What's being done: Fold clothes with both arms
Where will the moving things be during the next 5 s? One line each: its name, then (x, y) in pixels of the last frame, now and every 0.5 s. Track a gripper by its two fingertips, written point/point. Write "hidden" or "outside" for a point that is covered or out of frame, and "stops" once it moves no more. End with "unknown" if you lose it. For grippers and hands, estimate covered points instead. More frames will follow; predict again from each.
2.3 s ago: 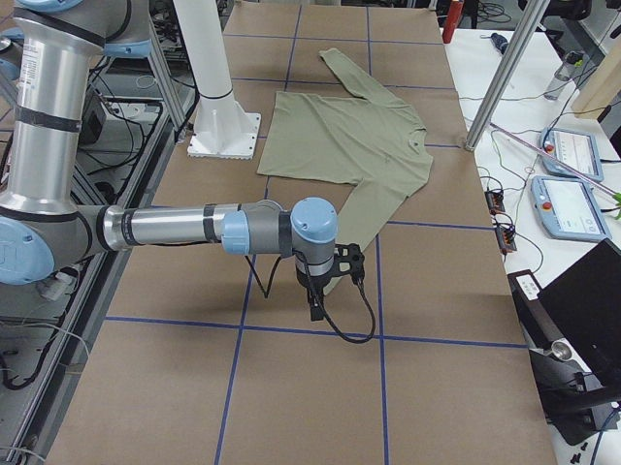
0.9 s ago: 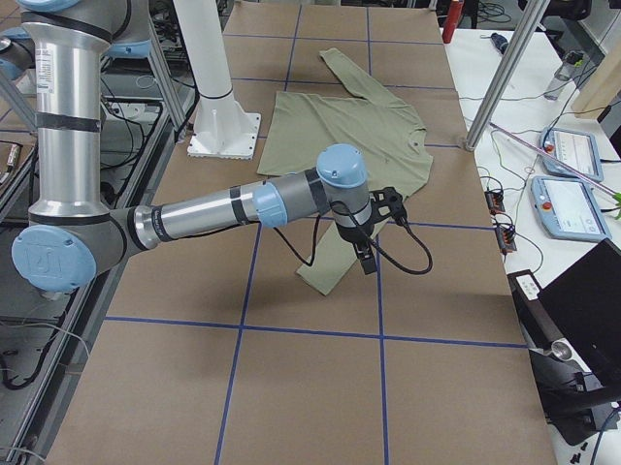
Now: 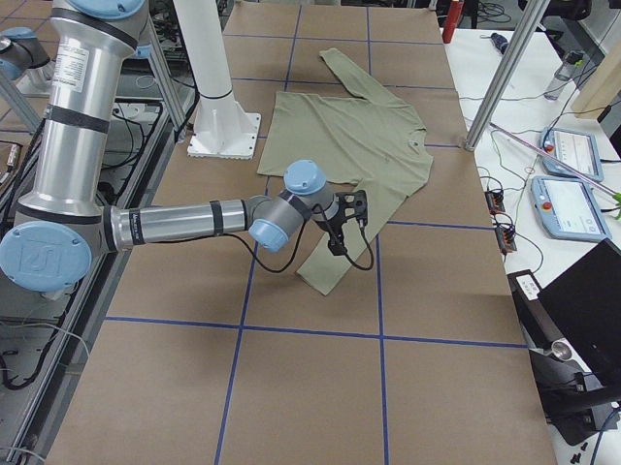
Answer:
robot's right gripper: (342, 227)/(342, 253) (333, 259)/(333, 281) (337, 274)/(336, 293) (335, 276)/(334, 295) (330, 277)/(330, 296) (328, 278)/(328, 294) (330, 276)/(330, 277) (339, 229)/(339, 230) (370, 166)/(369, 166) (388, 103)/(388, 103) (392, 78)/(392, 78)

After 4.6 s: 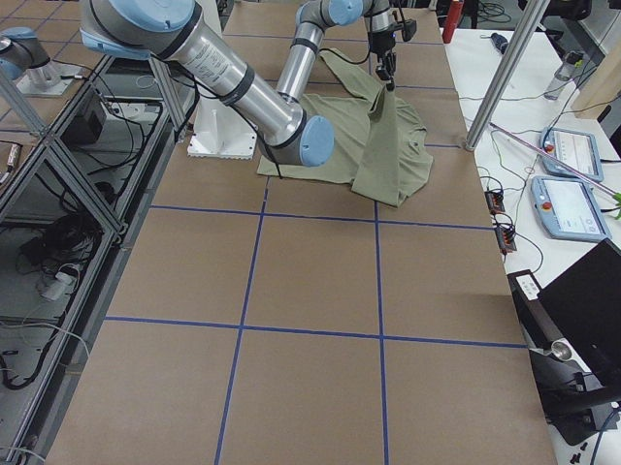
robot's left gripper: outside outside outside outside outside outside outside/(338, 4) (342, 10)/(332, 18) (334, 32)/(324, 41) (327, 46)/(317, 54) (326, 49)/(318, 56)
robot's right gripper: (391, 91)/(391, 92) (387, 79)/(387, 79) (373, 80)/(373, 80) (378, 75)/(377, 76) (388, 60)/(382, 71) (405, 71)/(401, 85) (399, 103)/(403, 121) (375, 152)/(385, 173) (366, 170)/(377, 193) stops

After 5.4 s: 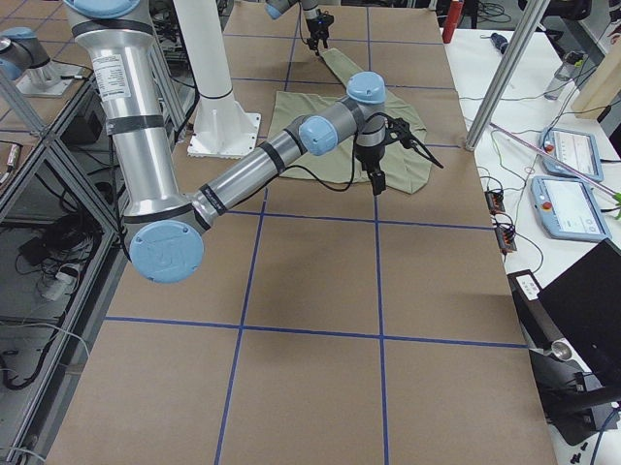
robot's left gripper: (326, 51)/(318, 58) (325, 55)/(319, 60) (325, 54)/(324, 54) (344, 42)/(344, 42) (379, 45)/(379, 45) (401, 60)/(401, 60) (394, 100)/(393, 100) (375, 133)/(374, 133) (365, 143)/(358, 148) (368, 128)/(356, 135) (378, 93)/(367, 100)
robot's right gripper: (366, 171)/(377, 194) (366, 171)/(377, 193) (366, 170)/(377, 193) (366, 169)/(377, 192) (366, 169)/(377, 192) (366, 169)/(377, 191) (366, 169)/(377, 191) (367, 169)/(377, 192) (367, 169)/(378, 192) (369, 158)/(380, 180) (365, 137)/(375, 157)

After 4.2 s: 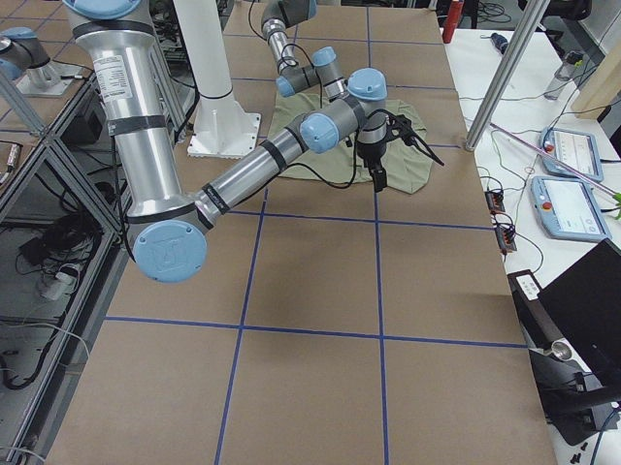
robot's left gripper: (363, 140)/(352, 147) (374, 116)/(363, 122) (376, 75)/(365, 84) (371, 50)/(360, 58) (370, 46)/(358, 53) stops
robot's right gripper: (368, 167)/(378, 190) (368, 149)/(379, 170) (365, 132)/(371, 150) (372, 128)/(377, 142) (362, 141)/(368, 150) (355, 152)/(360, 156) (356, 158)/(360, 160) (362, 162)/(362, 162) (363, 172)/(364, 172) (361, 171)/(366, 175) (361, 142)/(368, 156)

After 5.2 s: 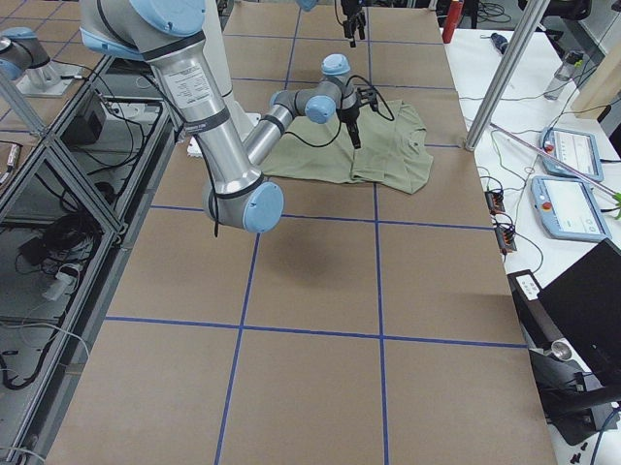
robot's left gripper: (362, 42)/(353, 49) (333, 45)/(329, 49) (301, 71)/(302, 74) (285, 88)/(288, 92) (282, 92)/(284, 95) (280, 92)/(281, 96) (279, 93)/(281, 96) (279, 94)/(280, 97) (279, 94)/(280, 97) (280, 96)/(280, 96) (280, 91)/(280, 91)
robot's right gripper: (353, 131)/(357, 148) (316, 121)/(315, 141) (290, 121)/(285, 141) (287, 121)/(281, 141) (287, 121)/(281, 141) (287, 122)/(281, 142) (287, 123)/(282, 143) (287, 123)/(282, 143) (287, 125)/(282, 144) (288, 130)/(282, 149) (285, 136)/(277, 152)

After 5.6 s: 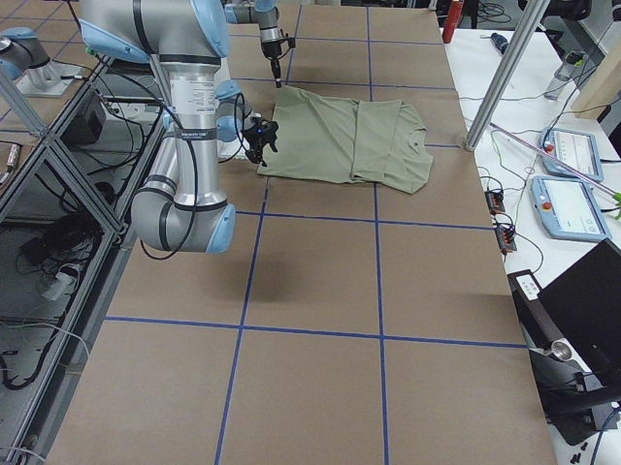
robot's left gripper: (279, 89)/(280, 89) (280, 89)/(280, 89) (280, 89)/(280, 89) (280, 89)/(280, 89) (278, 85)/(278, 85) (264, 48)/(264, 48) (277, 45)/(277, 45) (312, 57)/(312, 57) (332, 63)/(332, 63) (354, 69)/(354, 69) (371, 87)/(371, 87)
robot's right gripper: (276, 153)/(267, 166) (272, 159)/(262, 173) (269, 163)/(260, 175) (267, 166)/(263, 172) (267, 164)/(267, 165) (260, 130)/(260, 130) (278, 114)/(278, 115) (321, 119)/(321, 120) (339, 125)/(339, 126) (355, 134)/(355, 135) (376, 155)/(376, 156)

